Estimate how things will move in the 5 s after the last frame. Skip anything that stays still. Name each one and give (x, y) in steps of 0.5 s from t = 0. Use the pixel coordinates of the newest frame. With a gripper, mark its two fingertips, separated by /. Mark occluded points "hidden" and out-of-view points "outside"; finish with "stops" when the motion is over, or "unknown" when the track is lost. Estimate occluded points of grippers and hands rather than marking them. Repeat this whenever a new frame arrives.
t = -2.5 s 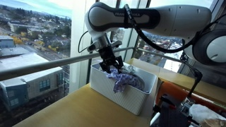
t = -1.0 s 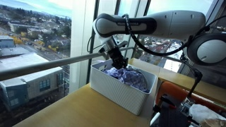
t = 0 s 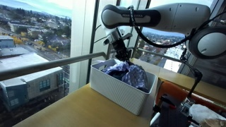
purple patterned garment: (129, 74) (129, 75) (129, 76) (129, 76) (129, 76) (130, 76) (130, 76) (129, 73) (129, 69) (129, 67) (128, 67)
dark navy garment: (118, 75) (119, 76) (119, 76) (119, 76) (119, 76) (119, 76) (120, 75) (123, 70) (126, 66) (128, 63) (127, 63)
gripper: (128, 66)/(129, 65) (122, 63)/(129, 62) (110, 57)/(120, 58) (105, 71)/(113, 74) (106, 77)/(113, 80) (110, 82)/(114, 83) (114, 77)/(115, 77) (122, 59)/(123, 59) (129, 46)/(130, 46) (130, 42)/(131, 42) (128, 41)/(129, 41)

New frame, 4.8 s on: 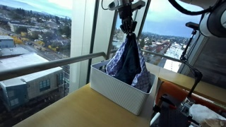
purple patterned garment: (129, 67) (127, 69) (128, 72) (128, 74) (129, 78) (131, 81) (132, 81) (130, 80) stops
dark navy garment: (129, 62) (126, 65) (125, 69) (130, 73) (131, 78) (128, 82) (131, 84) (134, 83) stops
gripper: (130, 40)/(131, 40) (123, 46)/(123, 46) (127, 57)/(127, 56) (135, 63)/(135, 63) (133, 80)/(133, 80) (134, 96)/(134, 96) (135, 97)/(138, 97) (125, 63)/(133, 64) (107, 44)/(115, 48) (91, 59)/(98, 65) (93, 55)/(101, 60)

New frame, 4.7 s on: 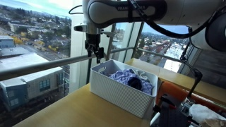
gripper: (90, 57)/(98, 63) (95, 57)/(104, 62) (100, 63)/(109, 66) (104, 64)/(109, 66) (106, 65)/(107, 65) (105, 63)/(108, 65) (102, 60)/(109, 63) (103, 62)/(106, 63) (105, 63)/(105, 63) (104, 58)/(104, 58) (104, 42)/(104, 42)

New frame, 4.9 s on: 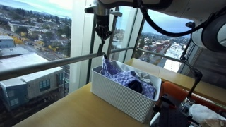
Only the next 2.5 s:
purple patterned garment: (128, 79) (127, 77) (128, 79) (129, 80) (131, 82) (132, 83)
gripper: (104, 43)/(104, 43) (108, 37)/(108, 38) (110, 48)/(110, 48) (117, 62)/(117, 62) (118, 69)/(122, 69) (116, 68)/(123, 68)

